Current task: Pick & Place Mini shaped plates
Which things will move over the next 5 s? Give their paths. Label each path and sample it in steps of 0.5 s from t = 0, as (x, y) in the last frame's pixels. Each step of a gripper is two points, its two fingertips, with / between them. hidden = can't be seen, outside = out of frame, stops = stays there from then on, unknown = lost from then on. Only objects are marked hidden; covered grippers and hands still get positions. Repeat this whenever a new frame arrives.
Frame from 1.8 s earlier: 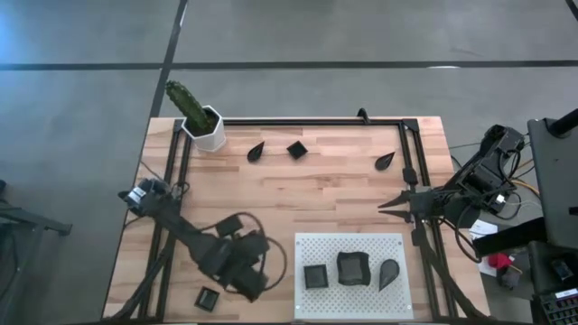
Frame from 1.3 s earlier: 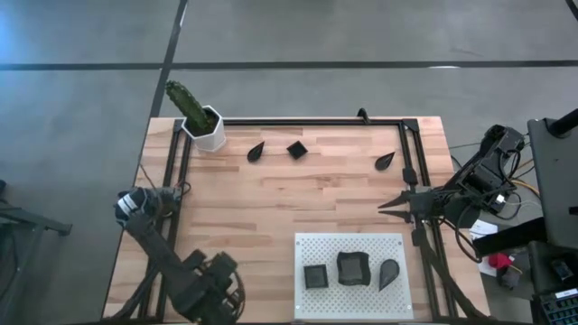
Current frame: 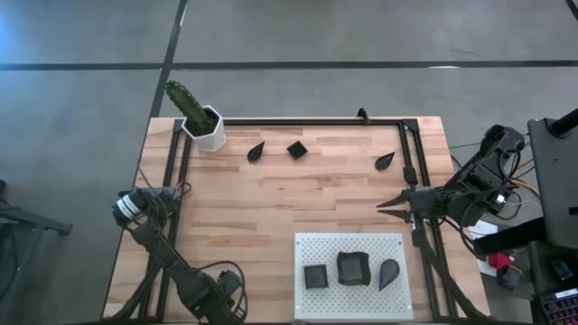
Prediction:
black square mini plate: hidden hidden hidden hidden hidden hidden hidden (267, 233) (285, 243) (303, 255) (312, 267)
robot's left gripper: (223, 306)/(225, 307) (217, 299)/(219, 300) (214, 300)/(216, 301) (215, 299)/(217, 301) (215, 299)/(215, 299) (212, 296)/(212, 296) (223, 274)/(223, 274) (255, 245)/(255, 245) (284, 255)/(284, 255) (296, 260)/(296, 260) (306, 275)/(306, 275)

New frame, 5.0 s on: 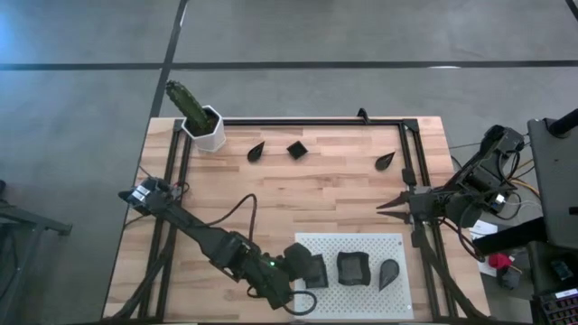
robot's left gripper: (306, 275)/(306, 275) (308, 282)/(308, 282) (309, 281)/(309, 281) (309, 277)/(308, 278) (315, 267)/(312, 270) (315, 262)/(312, 265) (303, 239)/(301, 244) (298, 227)/(298, 232) stops
robot's right gripper: (377, 212)/(377, 209) (377, 212)/(377, 209) (377, 212)/(377, 209) (377, 212)/(377, 209) (377, 212)/(377, 209) (377, 212)/(377, 209) (377, 205)/(377, 203) (379, 188)/(379, 186) (395, 163)/(397, 162) (403, 160)/(405, 160) (392, 163)/(394, 163)

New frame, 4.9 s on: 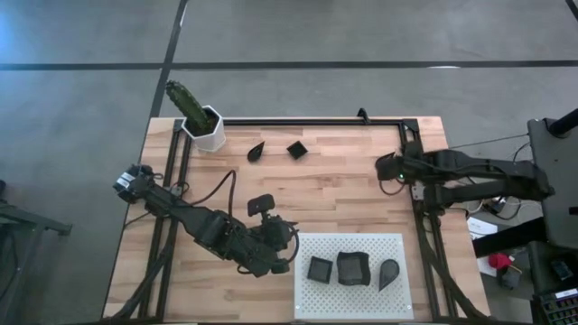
black teardrop mini plate: (384, 162) hidden hidden hidden hidden hidden hidden hidden (386, 164) (392, 175) (398, 185)
robot's right gripper: (393, 163)/(395, 163) (392, 163)/(394, 163) (393, 164)/(395, 164) (389, 165)/(391, 165) (390, 162)/(392, 162) (391, 161)/(393, 162) (388, 161)/(390, 162) (386, 157)/(386, 157) (384, 150)/(385, 150) (387, 148)/(387, 148) (394, 172)/(394, 172)

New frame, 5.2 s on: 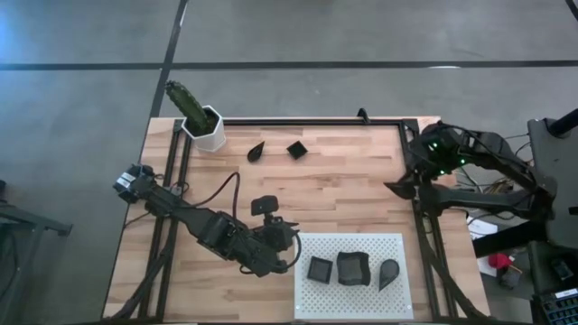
black teardrop mini plate: (400, 190) (407, 219) (410, 248) (401, 271) (396, 277) (390, 275) stops
robot's left gripper: (298, 223)/(299, 228) (301, 218)/(303, 223) stops
robot's right gripper: (398, 184)/(398, 184) (403, 212)/(403, 212) (405, 249)/(405, 249) (392, 270)/(392, 270) (391, 279)/(391, 279) (388, 280)/(388, 280) (379, 274)/(379, 274) (380, 274)/(380, 274) (387, 273)/(387, 273) (384, 272)/(383, 272) (387, 274)/(381, 270)

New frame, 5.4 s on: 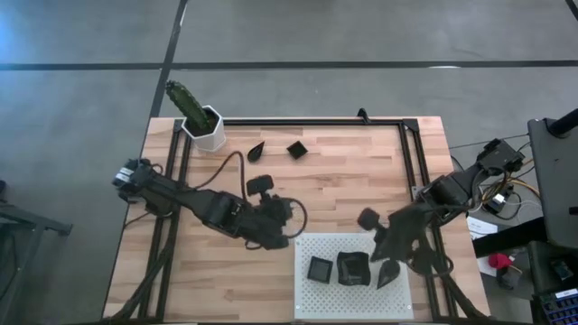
black teardrop mini plate: (256, 153) (256, 153) (256, 153) (256, 153) (256, 153) (256, 153) (256, 152) (265, 152) (273, 168) (280, 181) (284, 184)
robot's left gripper: (292, 202)/(293, 207) (269, 165)/(271, 169) (253, 150)/(255, 153) (246, 139)/(249, 141) (248, 147)/(251, 149) (249, 149)/(252, 151) (251, 150)/(251, 151) (259, 148)/(259, 148) (272, 161)/(272, 161) (277, 175)/(277, 175) (285, 181)/(285, 181)
robot's right gripper: (373, 262)/(372, 262) (349, 236)/(349, 236) (337, 208)/(337, 208) (335, 200)/(335, 200) (335, 200)/(335, 200) (335, 200)/(335, 200) (335, 200)/(335, 200) (335, 197)/(335, 197) (328, 189)/(328, 189) (324, 192)/(324, 188) (304, 193)/(305, 185)

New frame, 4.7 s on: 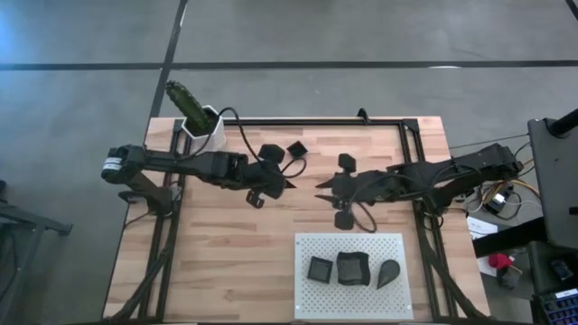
black teardrop mini plate: (282, 184) (286, 184) (290, 184) (292, 180) (293, 178) (294, 176) (299, 167) (303, 159) stops
robot's left gripper: (281, 175)/(281, 175) (285, 181)/(285, 181) (287, 176)/(287, 176) (290, 173)/(290, 173) (291, 172)/(291, 172) (292, 172)/(292, 173) (294, 162)/(294, 168) (283, 151)/(285, 159) (292, 152)/(295, 159) stops
robot's right gripper: (317, 194)/(318, 187) (301, 189)/(302, 181) (295, 184)/(296, 177) (295, 181)/(296, 174) (296, 177)/(297, 173) (297, 174)/(297, 174) (303, 163)/(303, 163) (309, 156)/(309, 156) (310, 158)/(310, 158) stops

